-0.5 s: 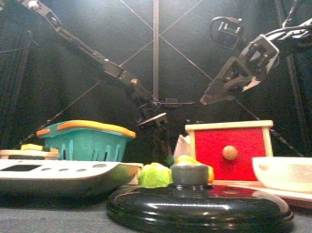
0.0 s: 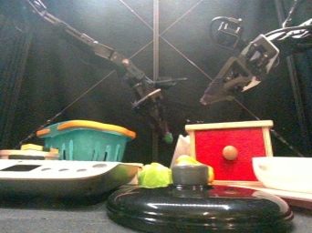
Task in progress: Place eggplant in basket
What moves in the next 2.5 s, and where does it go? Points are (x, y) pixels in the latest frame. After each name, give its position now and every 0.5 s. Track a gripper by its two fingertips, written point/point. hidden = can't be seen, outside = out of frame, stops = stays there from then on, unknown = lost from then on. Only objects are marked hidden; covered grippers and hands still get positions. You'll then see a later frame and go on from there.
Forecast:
purple toy eggplant: (164, 132) (138, 97) (99, 100) (93, 115) hidden hidden
robot's left gripper: (158, 125)/(165, 123) (132, 96)/(138, 89) (94, 98)/(96, 91) (89, 117)/(92, 111) (87, 120)/(91, 115) (93, 106)/(97, 99)
robot's right gripper: (211, 86)/(205, 99) (211, 87)/(205, 99) (203, 77)/(199, 91) stops

